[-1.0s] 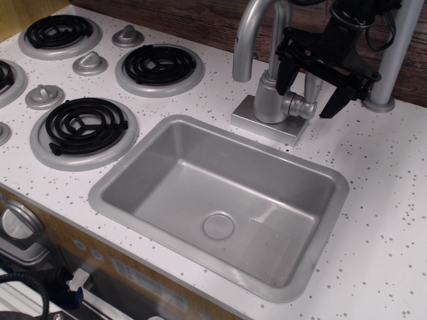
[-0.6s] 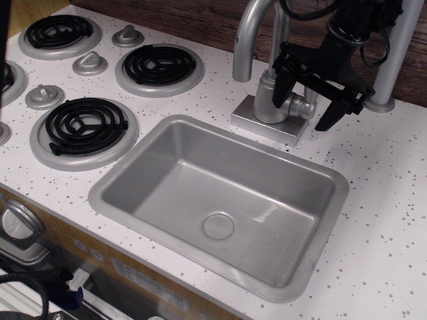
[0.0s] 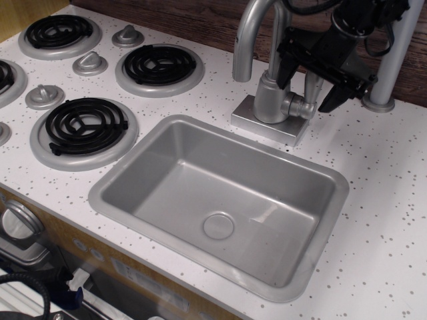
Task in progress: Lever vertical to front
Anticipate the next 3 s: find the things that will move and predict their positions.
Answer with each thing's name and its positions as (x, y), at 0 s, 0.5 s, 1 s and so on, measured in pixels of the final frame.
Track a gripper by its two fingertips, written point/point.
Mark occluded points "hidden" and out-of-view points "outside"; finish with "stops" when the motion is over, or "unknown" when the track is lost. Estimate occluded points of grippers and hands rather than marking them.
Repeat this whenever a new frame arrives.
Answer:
silver faucet lever: (312, 90) (312, 90) (312, 91) (308, 97) (303, 112) (300, 121) (300, 121)
black robot gripper: (282, 88)/(322, 111) (295, 74)/(333, 94) (306, 72)/(328, 84) (298, 85)/(321, 96) (288, 113)/(311, 123) (283, 129)/(311, 139) (279, 133)/(321, 149)

